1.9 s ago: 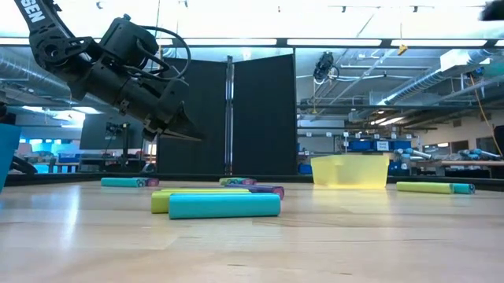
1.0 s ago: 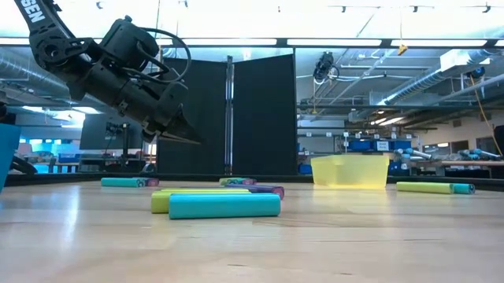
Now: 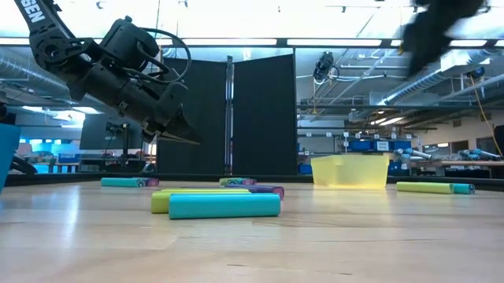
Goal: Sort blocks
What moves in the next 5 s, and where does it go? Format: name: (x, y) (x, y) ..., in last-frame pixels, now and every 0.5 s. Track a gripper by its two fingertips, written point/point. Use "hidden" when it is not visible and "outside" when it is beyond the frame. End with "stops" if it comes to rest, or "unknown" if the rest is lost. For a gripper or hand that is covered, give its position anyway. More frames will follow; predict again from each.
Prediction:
purple block: (254, 192) (254, 192) (254, 192) (258, 183) (262, 175) (266, 166) (300, 149) (334, 132) (341, 150) (348, 167) (353, 180)
robot's left gripper: (202, 142)/(202, 142) (202, 142)/(202, 142) (203, 142)/(203, 142) (202, 133)/(202, 132) (200, 127)/(199, 127) (200, 127)/(199, 127) (200, 128)/(200, 128) (200, 128)/(200, 128) (197, 133)/(197, 133) stops
robot's right gripper: (421, 60)/(409, 81) (273, 118)/(285, 128) (244, 144)/(261, 152) (242, 183)/(260, 184) (249, 196)/(262, 194) (249, 164)/(254, 165) (299, 115)/(299, 114) (325, 138)/(323, 136) (343, 162)/(340, 160) (345, 173)/(342, 171) (342, 173)/(340, 171)

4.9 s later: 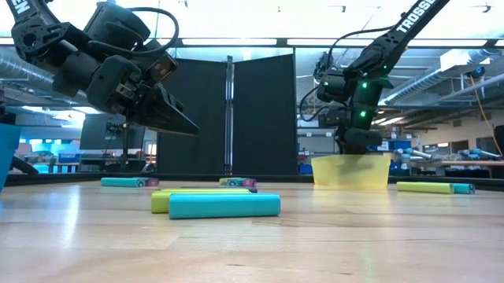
lime green block: (234, 182) (234, 182) (234, 182) (234, 182) (234, 182) (234, 182) (234, 182) (234, 182) (234, 182) (234, 182) (224, 153)
robot's left gripper: (197, 133)/(197, 133) (197, 133)/(197, 133) (198, 132)/(198, 132) (194, 126)/(193, 126) (182, 140)/(182, 140) (206, 138)/(206, 138) (219, 162)/(224, 160) (223, 171)/(231, 170) (224, 185)/(232, 185) (222, 186)/(227, 187) (213, 156)/(216, 158)
robot's right gripper: (342, 173)/(340, 171) (343, 173)/(341, 171) (333, 145)/(332, 145) (306, 130)/(305, 130) (309, 143)/(309, 143) (313, 143)/(313, 143) (304, 137)/(304, 137) (292, 127)/(292, 127) stops

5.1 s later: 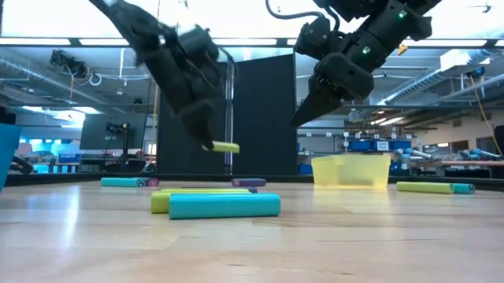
lime green block: (221, 146) (144, 99) (2, 113) hidden hidden hidden hidden hidden hidden hidden hidden
lime green block: (206, 197) (206, 197) (206, 197) (206, 197) (206, 197) (206, 197) (206, 197) (206, 197) (210, 198) (218, 198) (211, 177)
purple block: (219, 195) (219, 195) (219, 195) (219, 195) (219, 195) (219, 195) (219, 195) (219, 195) (223, 195) (231, 195) (240, 194)
robot's left gripper: (209, 147)/(211, 149) (129, 100)/(119, 98) outside outside outside outside outside (131, 117)/(130, 116) (149, 184)/(136, 180) (187, 199)/(175, 195) (201, 196)/(196, 195)
robot's right gripper: (293, 125)/(293, 125) (292, 126)/(292, 126) (292, 126)/(292, 126) (290, 124)/(290, 124) (290, 124)/(290, 124) (290, 124)/(290, 124) (294, 125)/(294, 125) (306, 125)/(305, 124) (309, 127)/(309, 127) stops

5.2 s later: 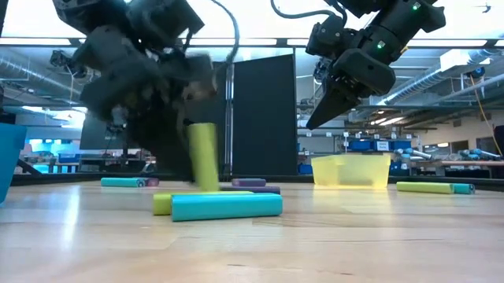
lime green block: (205, 164) (301, 198) (305, 200) (305, 200) (307, 200) (315, 200) (315, 195) (297, 176) (237, 87) (105, 61) hidden
robot's left gripper: (201, 185)/(194, 183) (224, 160)/(218, 154) (257, 125)/(245, 119) (294, 161)/(278, 158) (314, 182)/(291, 186) (318, 197)/(297, 205) (322, 205)/(306, 212) (297, 180)/(288, 183) (240, 98)/(228, 94) (114, 74)/(93, 66) outside
robot's right gripper: (310, 127)/(310, 127) (310, 127)/(310, 127) (314, 127)/(313, 127) (355, 104)/(354, 104) (361, 103)/(361, 103) (362, 104)/(362, 104) (362, 104)/(362, 104) (361, 105)/(361, 104) (341, 100)/(341, 100) (314, 81)/(314, 81) (312, 80)/(311, 80)

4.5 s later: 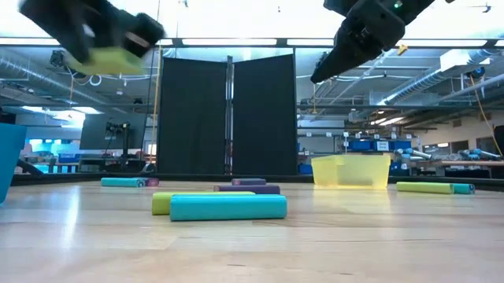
teal block: (450, 189) (450, 189) (450, 189) (450, 189) (450, 189) (450, 189) (450, 189) (450, 189) (447, 186) (440, 176) (444, 151)
robot's left gripper: (114, 74)/(93, 66) outside outside outside outside outside outside (105, 86)/(105, 86) (162, 73)/(162, 73) (162, 73)/(162, 72) (168, 76)/(167, 76)
robot's right gripper: (314, 81)/(314, 81) (312, 80)/(311, 80) (310, 79)/(310, 80) (309, 80)/(309, 80) (309, 80)/(309, 80) (315, 80)/(315, 80) (372, 124)/(372, 124) (389, 139)/(390, 139) (431, 182)/(437, 180) (434, 193)/(440, 191) (422, 161)/(424, 160)

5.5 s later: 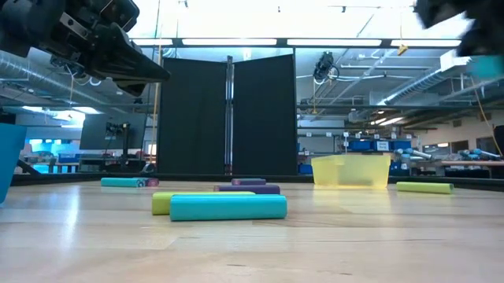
robot's left gripper: (168, 77)/(168, 77) (166, 76)/(165, 76) (169, 79)/(169, 79) (170, 80)/(169, 80) (172, 88)/(172, 88) (195, 128)/(195, 128) (225, 123)/(225, 123) (255, 138)/(256, 138) (273, 151)/(274, 151) (282, 138)/(282, 138) (291, 125)/(291, 125)
robot's right gripper: outside outside outside outside outside outside (382, 63)/(382, 63) (262, 51)/(263, 52) (254, 44)/(254, 45) (249, 46)/(250, 47) (248, 55)/(249, 57)

